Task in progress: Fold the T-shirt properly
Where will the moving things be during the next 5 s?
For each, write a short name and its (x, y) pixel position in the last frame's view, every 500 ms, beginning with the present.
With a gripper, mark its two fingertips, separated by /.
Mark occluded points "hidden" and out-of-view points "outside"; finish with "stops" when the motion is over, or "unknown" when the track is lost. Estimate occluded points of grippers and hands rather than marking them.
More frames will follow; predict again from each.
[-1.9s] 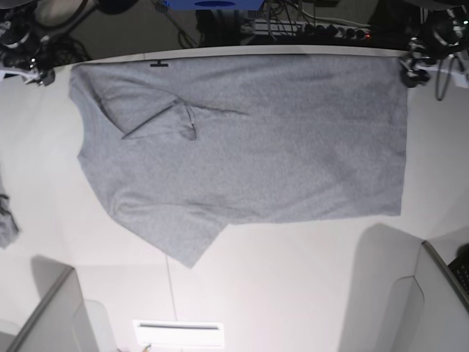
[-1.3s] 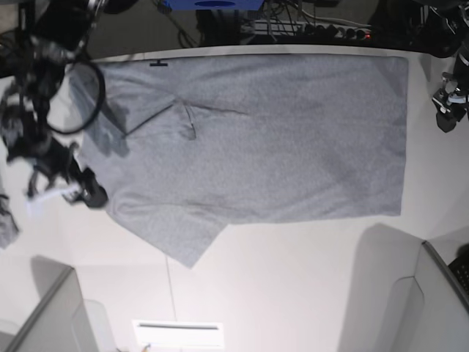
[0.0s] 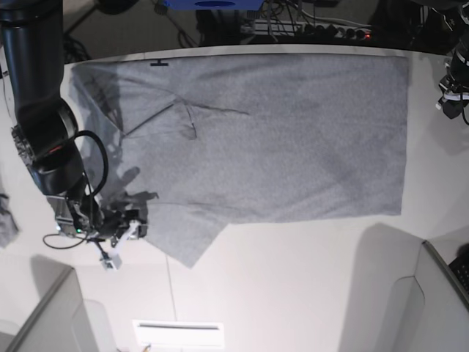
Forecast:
robot's left gripper: (449, 116)/(449, 116) (449, 116)/(449, 116) (460, 167)/(440, 188) (426, 219)/(401, 235) (412, 213)/(385, 220) (408, 209)/(387, 215) (394, 211)/(393, 212) (386, 210)/(385, 210) (391, 209)/(390, 209) (390, 222)/(389, 222) (394, 201)/(392, 201)
robot's right gripper: (142, 234)/(125, 234) (135, 233)/(134, 233) (137, 234)/(136, 234) (136, 235)/(136, 235) (133, 235)/(133, 235) (131, 234)/(131, 234) (132, 234)/(131, 234) (132, 236)/(131, 236) (135, 239)/(135, 239) (131, 242)/(130, 242) (131, 234)/(130, 234)

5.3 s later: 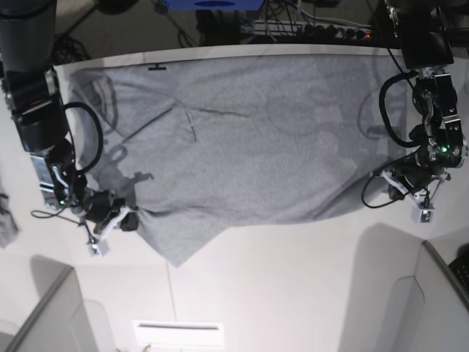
grey T-shirt: (237, 144) (235, 142) (233, 139) (232, 136) (233, 128) (234, 119) (236, 111) (232, 107) (230, 106) (237, 103) (237, 101)
robot's left gripper: (392, 197)/(390, 197) (379, 192)/(377, 192) (396, 188)/(395, 188) (392, 169)/(391, 169) (407, 156)/(405, 156) (417, 154)/(416, 154) (415, 149)/(413, 149) (412, 135)/(410, 135) (412, 127)/(410, 126) (427, 122)/(425, 122) (413, 105)/(411, 105)
robot's right gripper: (133, 232)/(132, 232) (128, 230)/(128, 230) (127, 220)/(127, 220) (118, 216)/(117, 216) (98, 209)/(97, 209) (88, 190)/(87, 190) (82, 169)/(81, 169) (73, 155)/(73, 155) (81, 130)/(81, 130) (89, 118)/(89, 118) (89, 113)/(89, 113)

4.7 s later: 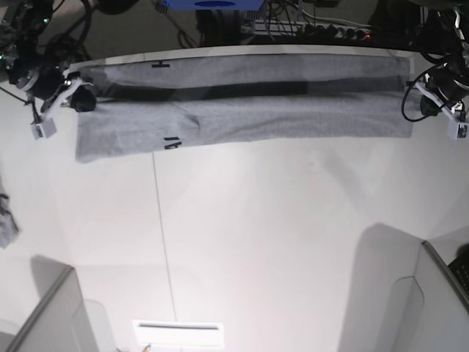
grey T-shirt: (237, 102) (236, 101) (236, 101) (236, 101) (236, 101) (236, 102) (236, 107) (237, 135) (237, 148) stops
robot's left gripper: (425, 112)/(423, 112) (410, 104)/(408, 104) (438, 108)/(416, 107) (412, 110)/(412, 110) (398, 107)/(398, 107) (398, 106)/(398, 106) (378, 110)/(378, 110) (377, 138)/(377, 138) (383, 167)/(383, 167) (421, 150)/(421, 150) (424, 136)/(400, 147)
robot's right gripper: (89, 114)/(89, 114) (89, 113)/(89, 113) (93, 112)/(81, 111) (88, 124)/(88, 124) (84, 161)/(84, 161) (71, 165)/(71, 165) (104, 134)/(104, 134) (97, 152)/(97, 152) (86, 180)/(86, 180) (90, 173)/(90, 173) (92, 168)/(92, 168)

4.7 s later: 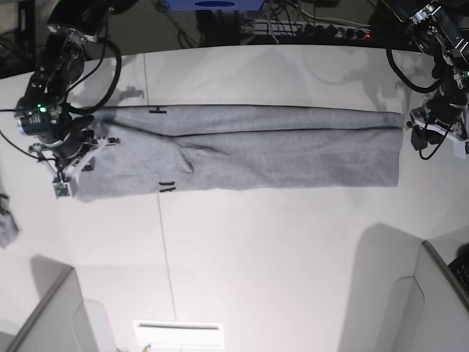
grey T-shirt: (237, 148) (238, 148) (240, 149) (240, 149) (238, 148) (237, 147) (233, 146) (225, 146) (222, 146) (220, 146) (218, 146)
robot's left gripper: (428, 144)/(415, 148) (405, 138)/(383, 146) (394, 139)/(386, 142) (408, 138)/(406, 139) (424, 147)/(421, 148) (375, 150)/(373, 150) (321, 156)/(318, 155) (272, 154)/(269, 153) (264, 154)/(261, 153) (255, 151)/(252, 150) (256, 154)/(253, 152)
robot's right gripper: (90, 173)/(90, 173) (93, 167)/(92, 167) (93, 163)/(93, 163) (92, 163)/(92, 163) (93, 163)/(92, 163) (92, 165)/(92, 165) stops

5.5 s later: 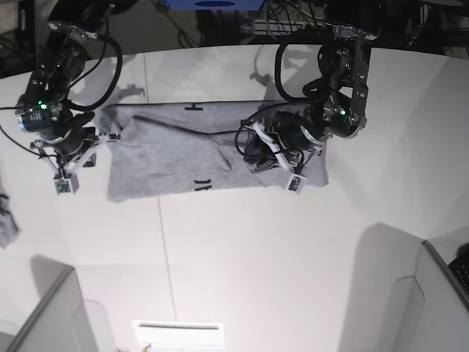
robot's left gripper: (249, 159)/(246, 158) (249, 156)/(246, 155) (243, 152)/(240, 151) (243, 153)/(240, 152) (247, 145)/(226, 139) (240, 174)/(215, 165) (385, 139)/(385, 139) (426, 106)/(426, 106) (424, 107)/(424, 107) (424, 108)/(424, 108) (382, 127)/(382, 127)
robot's right gripper: (92, 169)/(92, 169) (91, 172)/(91, 172) (91, 172)/(91, 172) (92, 168)/(92, 168) (91, 169)/(91, 169) (95, 168)/(95, 168) (97, 181)/(97, 181) (102, 176)/(86, 167) (149, 158)/(133, 153) (154, 155)/(142, 152) (134, 156)/(131, 155)

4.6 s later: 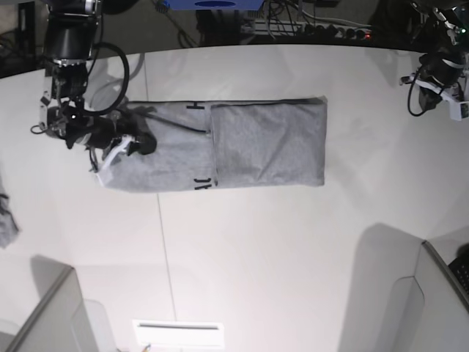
grey T-shirt: (215, 145) (207, 148) (202, 150) (210, 151) (218, 152) (229, 153) (242, 152) (245, 151) stops
robot's left gripper: (421, 108)/(421, 108) (378, 130)/(378, 130) (351, 137)/(351, 137) (327, 141)/(326, 141) (308, 140)/(308, 139) (301, 139)/(301, 139) (306, 132)/(306, 132) (306, 125)/(306, 125) (309, 119)/(309, 119) (405, 108)/(405, 108) (415, 104)/(415, 104)
robot's right gripper: (151, 154)/(144, 152) (131, 158)/(129, 157) (128, 177)/(124, 177) (167, 185)/(164, 186) (193, 182)/(189, 183) (219, 171)/(215, 172) (240, 159)/(237, 161) (251, 167)/(248, 168) (252, 161)/(248, 162) (268, 159)/(243, 168) (307, 141)/(284, 155)

